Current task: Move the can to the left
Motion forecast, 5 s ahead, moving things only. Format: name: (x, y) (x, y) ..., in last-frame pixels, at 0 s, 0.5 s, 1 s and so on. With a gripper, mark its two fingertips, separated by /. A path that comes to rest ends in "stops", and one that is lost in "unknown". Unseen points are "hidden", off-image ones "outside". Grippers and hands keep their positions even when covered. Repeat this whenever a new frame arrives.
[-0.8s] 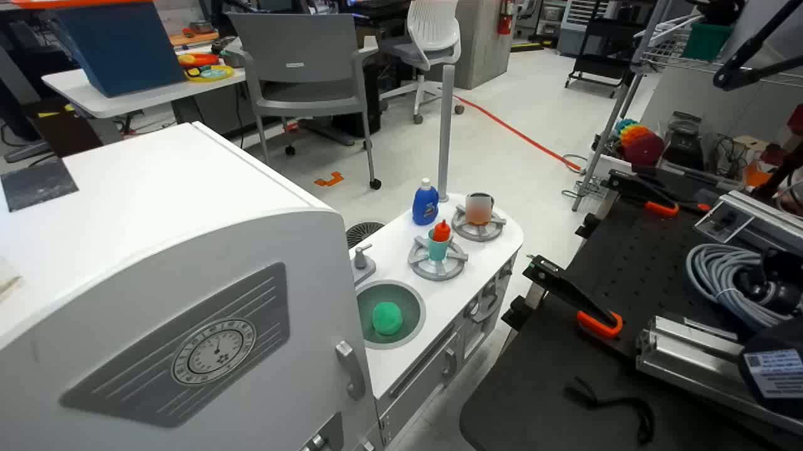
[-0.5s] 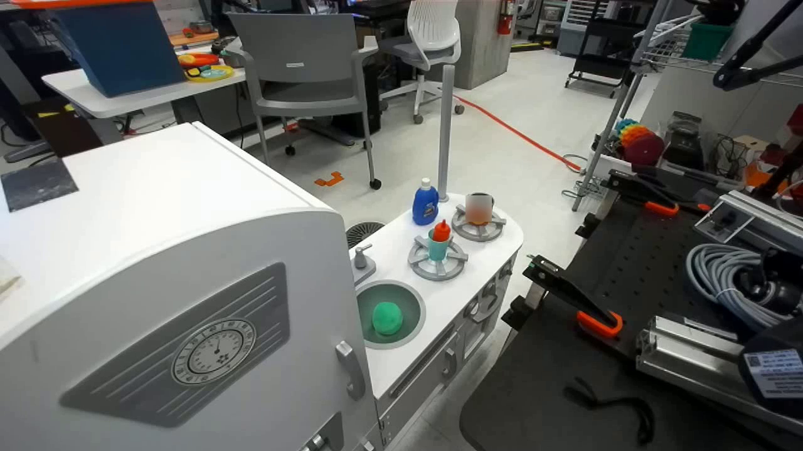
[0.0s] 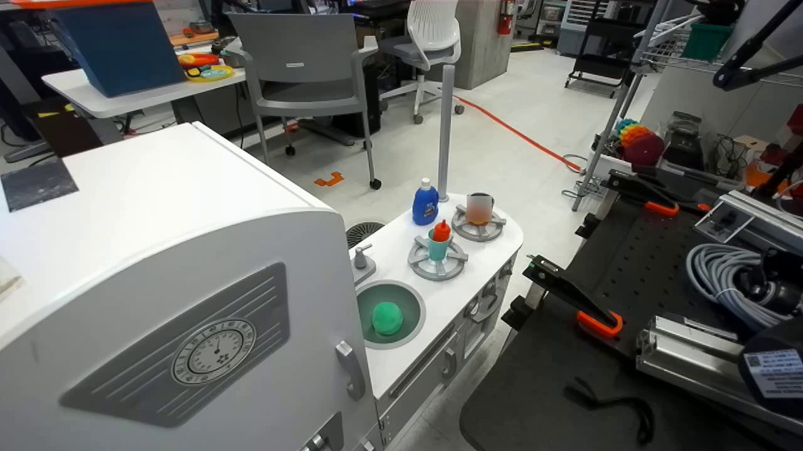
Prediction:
orange labeled can: (479, 209) (479, 209) (479, 209) (479, 209) (479, 209) (479, 209) (478, 209) (477, 212) (478, 224) (480, 235) (492, 240)
black two-finger gripper: outside outside (509, 68)/(561, 58) (495, 109)/(542, 97) (475, 164)/(517, 151) (465, 194)/(503, 181) (463, 206)/(497, 195) (461, 218)/(492, 208) (462, 231)/(493, 221) (465, 242)/(495, 233) (477, 247)/(507, 238)

